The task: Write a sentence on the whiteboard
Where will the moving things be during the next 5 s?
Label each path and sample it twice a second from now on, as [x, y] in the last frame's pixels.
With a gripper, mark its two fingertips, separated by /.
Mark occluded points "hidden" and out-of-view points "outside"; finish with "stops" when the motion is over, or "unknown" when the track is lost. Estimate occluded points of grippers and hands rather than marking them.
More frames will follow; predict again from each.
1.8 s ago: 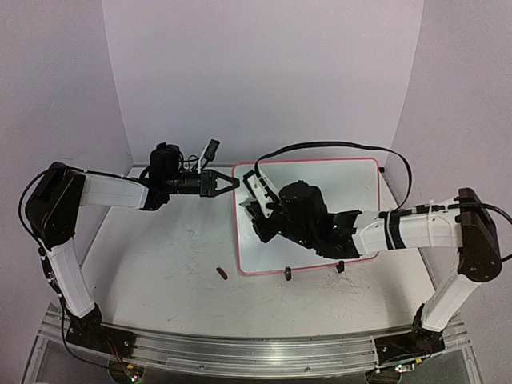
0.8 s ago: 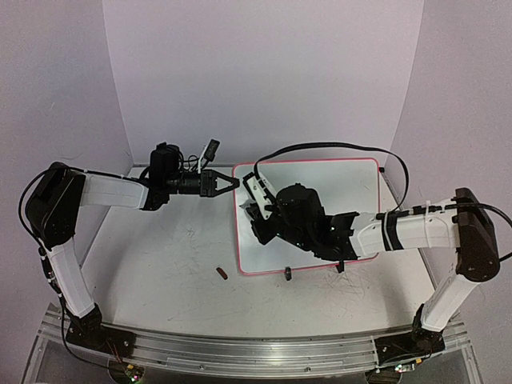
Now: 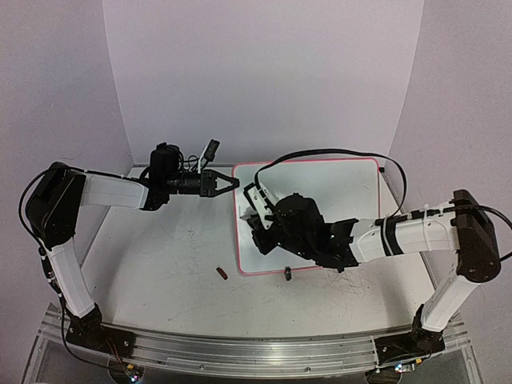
white marker pen: [253, 219] [254, 224] [254, 221] [256, 212] [256, 208] [258, 209] [259, 213] [260, 220] [260, 224] [261, 220] [262, 213]
right gripper: [246, 221]/[251, 216] [247, 226]/[252, 221] [248, 222]/[253, 218] [250, 213]/[254, 209] [251, 209]/[256, 205] [252, 210]/[256, 206] [252, 214]/[257, 210] [254, 221]/[258, 217] [254, 225]/[259, 220] [255, 221]/[260, 217] [256, 213]/[261, 209]

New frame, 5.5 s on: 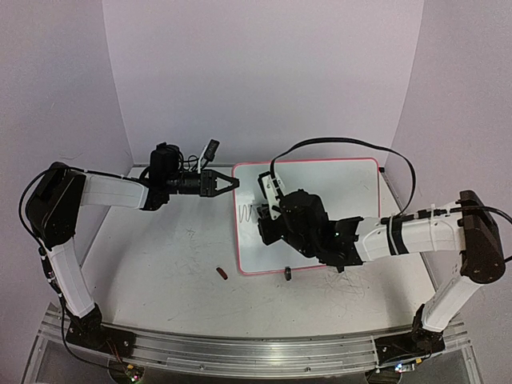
white marker pen: [263, 209] [282, 211] [278, 218] [271, 223] [269, 217] [270, 213] [270, 214] [269, 217] [268, 218] [266, 219] [264, 221]
right gripper: [257, 210]/[262, 206] [277, 210]/[282, 206] [273, 217]/[278, 212] [266, 222]/[271, 217] [264, 216]/[269, 211] [265, 212]/[270, 207] [265, 214]/[269, 209] [263, 218]/[268, 213] [262, 219]/[267, 214] [261, 219]/[265, 215] [259, 222]/[263, 217]

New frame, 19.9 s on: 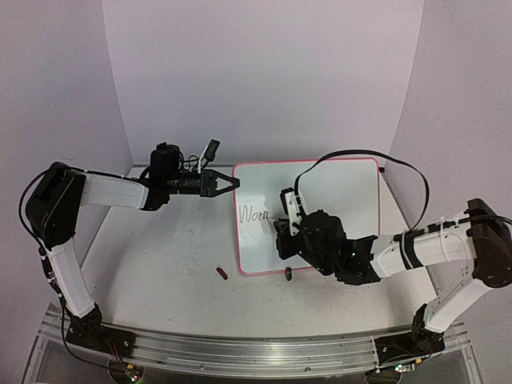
white marker pen: [278, 223] [278, 223] [278, 219] [280, 217] [281, 219] [282, 222] [282, 224] [282, 222] [288, 210] [289, 211] [295, 217]
right gripper: [274, 223]/[278, 219] [274, 223]/[279, 218] [274, 219]/[279, 214] [275, 216]/[280, 212] [277, 218]/[282, 214] [278, 221]/[282, 217] [278, 224]/[282, 219] [278, 222]/[283, 218] [284, 209]/[290, 204] [286, 210]/[291, 205] [292, 215]/[296, 211]

